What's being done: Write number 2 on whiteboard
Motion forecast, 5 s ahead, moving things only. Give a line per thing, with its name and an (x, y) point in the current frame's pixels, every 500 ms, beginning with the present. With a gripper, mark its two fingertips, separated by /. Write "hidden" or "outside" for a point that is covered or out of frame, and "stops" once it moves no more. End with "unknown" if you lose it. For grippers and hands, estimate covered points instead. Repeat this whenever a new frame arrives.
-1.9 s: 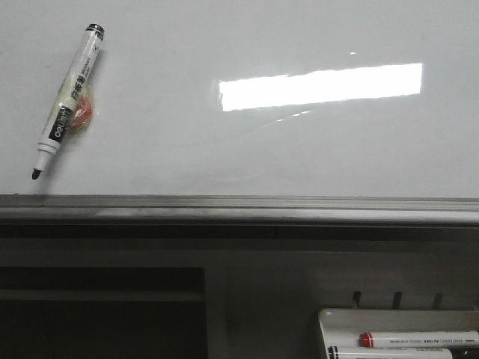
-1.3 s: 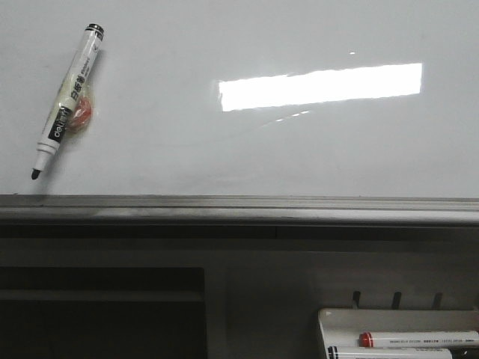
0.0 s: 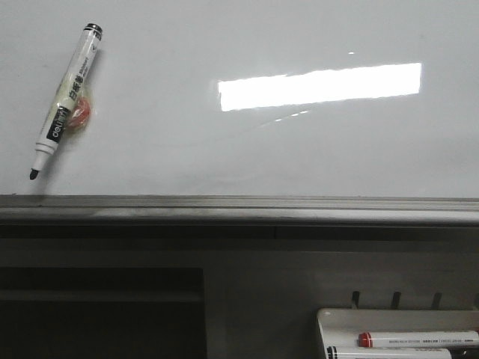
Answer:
black whiteboard marker with taped red magnet: (67, 101) (67, 101) (67, 101) (67, 101) (67, 101) (67, 101) (67, 101) (67, 101) (73, 101) (78, 91) (93, 25)
left gripper: outside outside outside outside outside (30, 135)/(4, 131) (48, 125)/(21, 122) (68, 129)/(43, 125) (79, 137)/(57, 127) (82, 132)/(60, 116) (96, 78)/(70, 54)

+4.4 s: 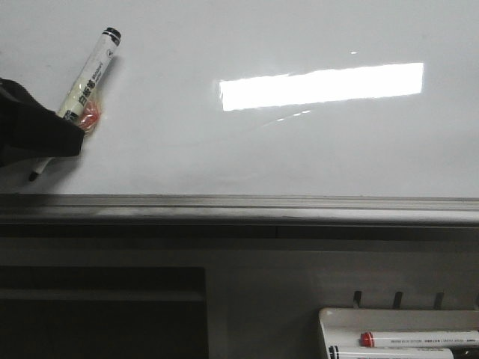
black whiteboard marker with taped red magnet: (76, 103) (88, 19) (120, 60) (122, 78) (122, 93) (131, 79) (156, 37) (177, 16) (223, 13) (237, 24) (203, 112)
left gripper: (79, 142)/(58, 127) (95, 70)/(69, 48) (99, 131)/(76, 93) (102, 144)/(79, 103) (102, 159)/(80, 116) (102, 165)/(79, 120) outside outside outside outside outside
right gripper: outside outside (347, 36)/(382, 11) (197, 38)/(244, 21) (126, 38)/(167, 32) (139, 37)/(171, 36) outside outside outside outside (218, 85)/(233, 78)

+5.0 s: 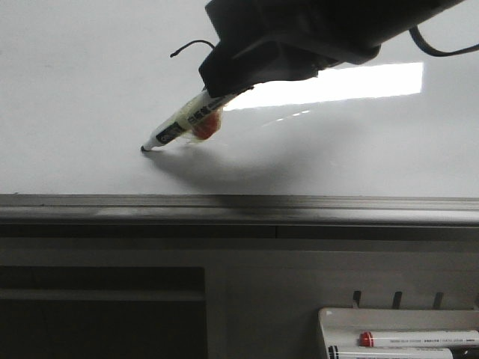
black whiteboard marker with taped red magnet: (196, 111) (269, 116) (218, 69) (164, 92) (157, 79) (150, 66) (74, 63) (35, 77) (47, 86) (48, 82) (48, 81)
left gripper: outside outside outside (114, 163)/(88, 93) (124, 151)/(99, 99) (134, 139)/(109, 105) (79, 119)/(53, 96) (51, 120)/(26, 105) (68, 125)/(39, 120) (82, 116)/(40, 122) (98, 109)/(39, 126)
right gripper: (210, 84)/(225, 76) (294, 87)/(311, 81) (256, 23)/(279, 18) (188, 38)/(217, 34) (174, 22)/(221, 19) (160, 5)/(224, 4) outside outside outside outside outside

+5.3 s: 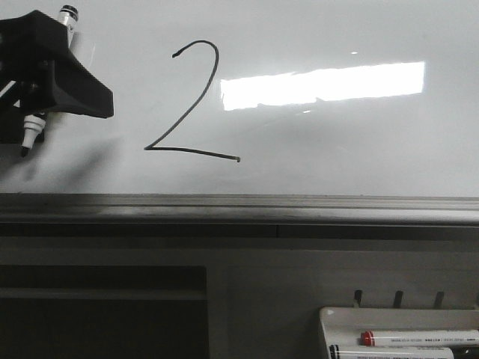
left gripper: (109, 104)/(39, 129) (57, 62)/(11, 93) outside outside outside outside outside outside outside outside outside

